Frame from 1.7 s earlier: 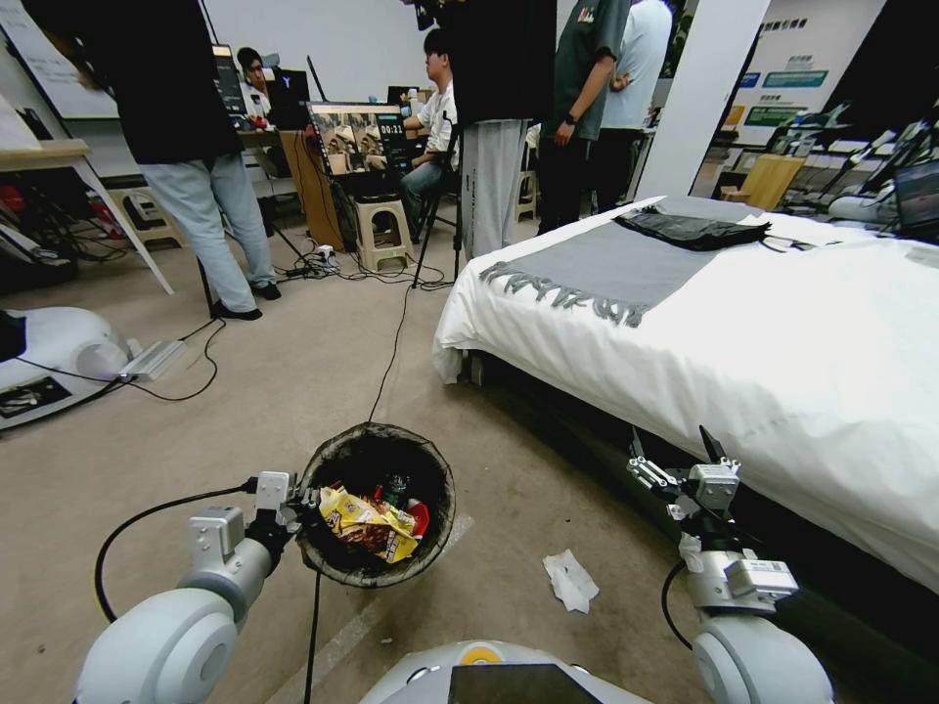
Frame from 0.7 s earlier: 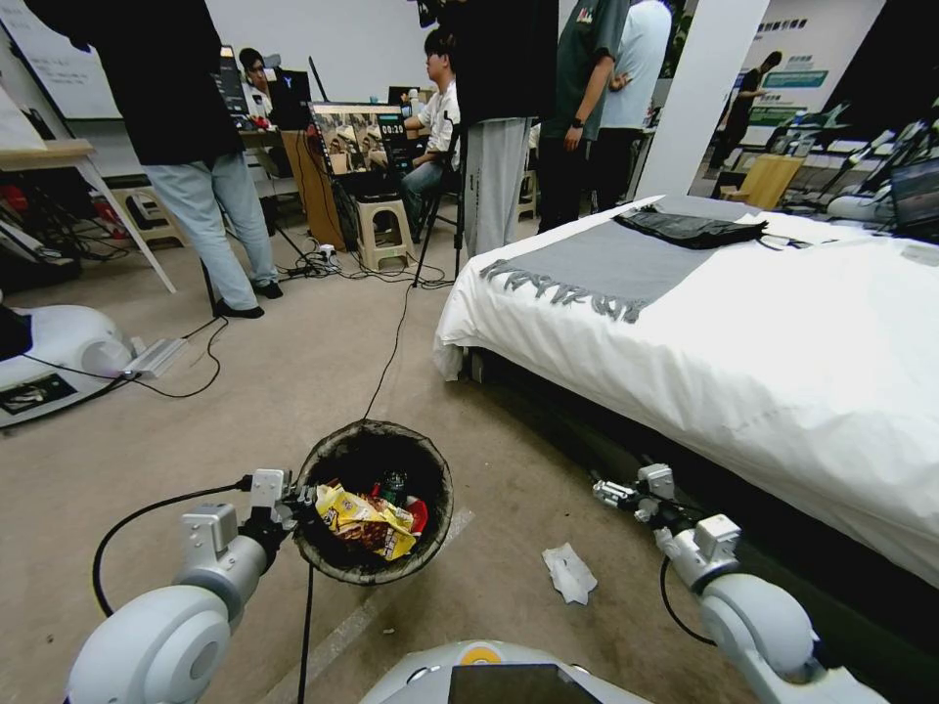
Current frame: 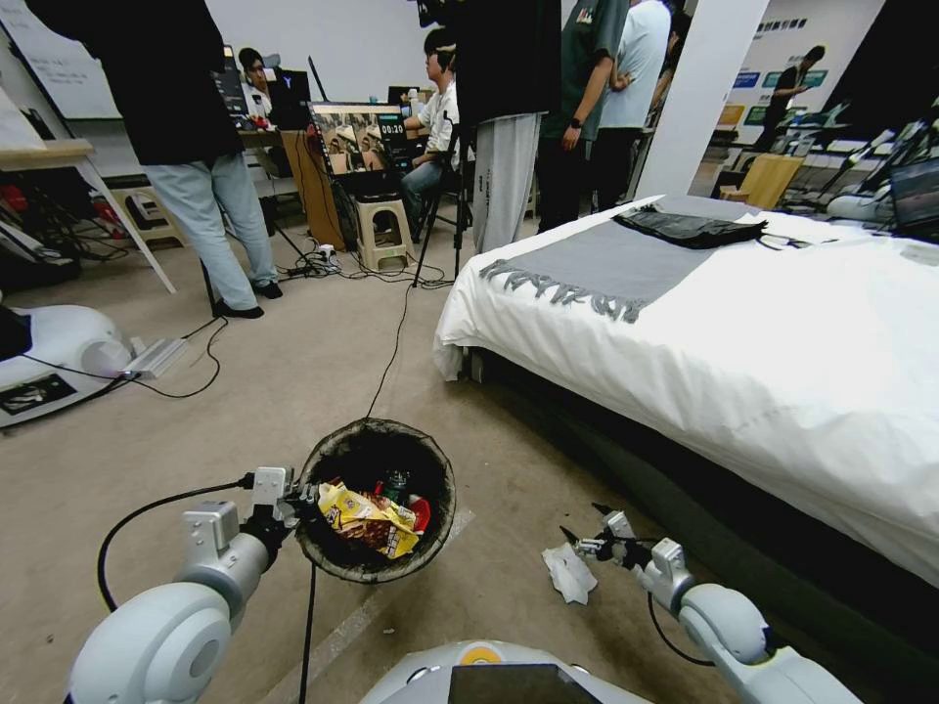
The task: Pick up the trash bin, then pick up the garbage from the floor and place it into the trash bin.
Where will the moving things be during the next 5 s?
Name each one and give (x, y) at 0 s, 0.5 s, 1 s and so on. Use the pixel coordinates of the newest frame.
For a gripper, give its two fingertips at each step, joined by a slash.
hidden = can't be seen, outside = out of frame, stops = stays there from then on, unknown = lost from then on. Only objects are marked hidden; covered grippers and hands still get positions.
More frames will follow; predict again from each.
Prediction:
crumpled white tissue: (569, 573) (569, 573) (569, 573) (569, 573) (569, 573) (569, 573) (569, 573) (568, 574) (568, 574) (566, 569) (574, 491)
robot's right gripper: (590, 508)/(558, 532) (576, 529)/(552, 558) (571, 549)/(548, 578) (573, 556)/(550, 585) (573, 554)/(550, 581) (573, 550)/(550, 576) (573, 552)/(551, 579) (568, 557)/(554, 573) (561, 562)/(560, 563) (560, 555)/(560, 555) (569, 487)/(569, 487)

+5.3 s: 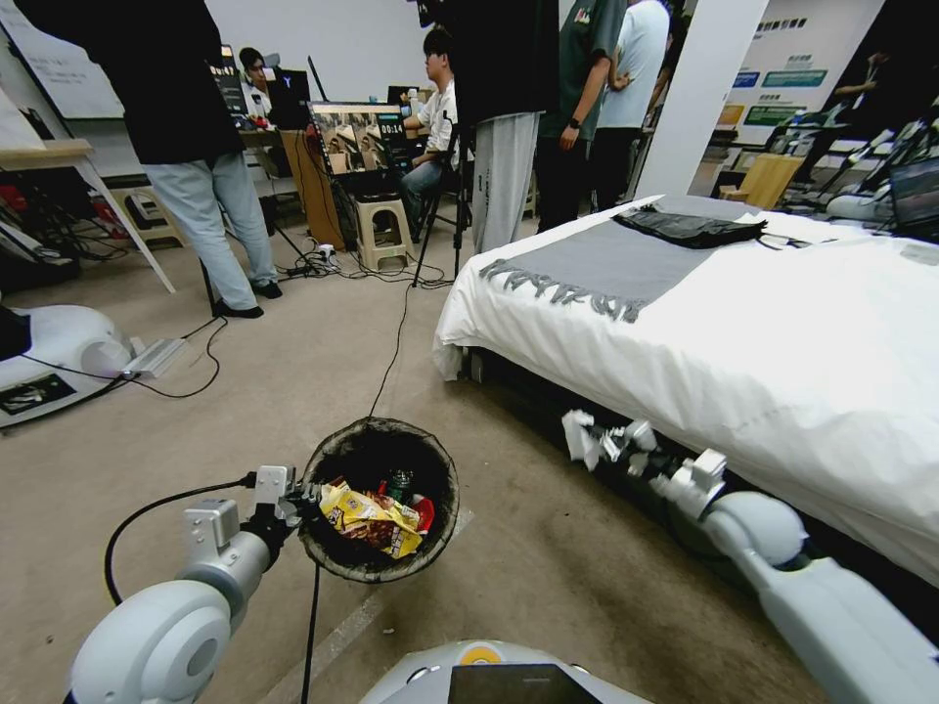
black-lined trash bin: (380, 500) (381, 505) (389, 507) (402, 493) (406, 489) (407, 488) (409, 488) (409, 484) (404, 477) (392, 444) (363, 400)
crumpled white tissue: (582, 439) (538, 386) (448, 424) (428, 463) (423, 474) (427, 484) (433, 493) (433, 489) (429, 480) (419, 448) (397, 405)
robot's left gripper: (325, 471)/(327, 471) (327, 474)/(329, 474) (337, 474)/(339, 475) (355, 455)/(356, 455) (358, 451)/(359, 451) (358, 451)/(359, 451) (358, 452)/(360, 452) (356, 453)/(357, 453) (349, 449)/(351, 449) (350, 401)/(351, 401) (315, 373)/(316, 373)
robot's right gripper: (579, 424)/(579, 424) (526, 363)/(526, 364) (445, 406)/(445, 406) (432, 437)/(432, 437) (420, 462)/(419, 465) (427, 445)/(406, 478) (451, 419)/(413, 471) (518, 346)/(466, 377) (659, 348)/(597, 358) (666, 393)/(608, 399) (650, 406)/(595, 409)

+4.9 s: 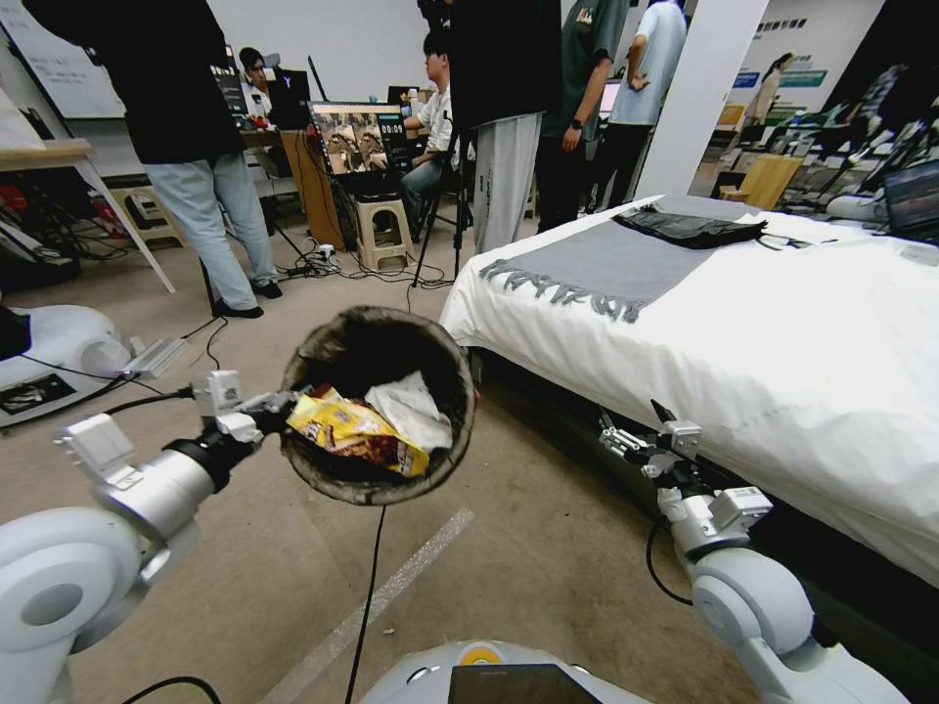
black-lined trash bin: (379, 405) (292, 408) (285, 442) (290, 476) (300, 487) (305, 488) (306, 486) (308, 482) (316, 478) (354, 481) (387, 504)
crumpled white tissue: (409, 411) (330, 406) (321, 440) (323, 472) (331, 482) (334, 481) (337, 479) (339, 476) (346, 473) (381, 479) (411, 502)
robot's left gripper: (324, 381)/(325, 381) (228, 393)/(229, 392) (210, 423)/(212, 423) (224, 462)/(226, 462) (239, 472)/(241, 472) (242, 474)/(244, 474) (243, 472)/(245, 472) (246, 469)/(247, 469) (252, 464)/(253, 464) (299, 458)/(301, 458) (338, 481)/(339, 481)
robot's right gripper: (652, 402)/(597, 406) (644, 408)/(590, 412) (654, 402)/(599, 404) (657, 403)/(599, 404) (665, 414)/(603, 414) (666, 417)/(605, 417) stops

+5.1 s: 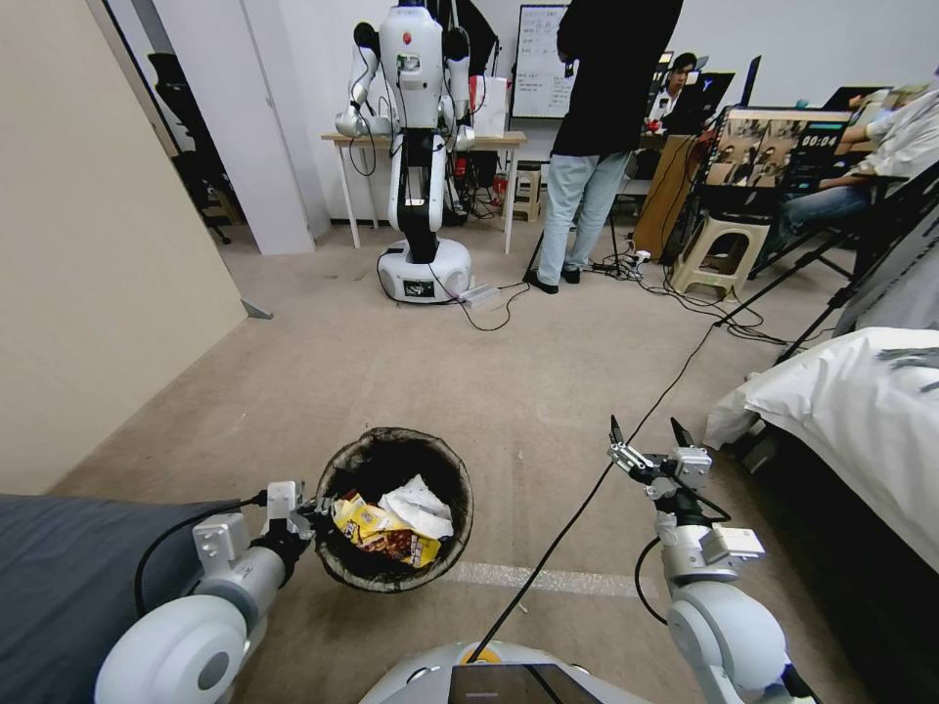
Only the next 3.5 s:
black-lined trash bin: (393, 509) (410, 516) (415, 517) (412, 521) (403, 525) (400, 527) (405, 528) (409, 529)
crumpled white tissue: (417, 507) (434, 507) (437, 505) (434, 508) (424, 516) (419, 522) (425, 525) (430, 528)
robot's left gripper: (340, 487)/(341, 486) (354, 502)/(355, 502) (362, 506)/(364, 506) (357, 510)/(359, 510) (355, 510)/(363, 507) (342, 512)/(375, 497) (316, 501)/(363, 481) (271, 449)/(330, 440)

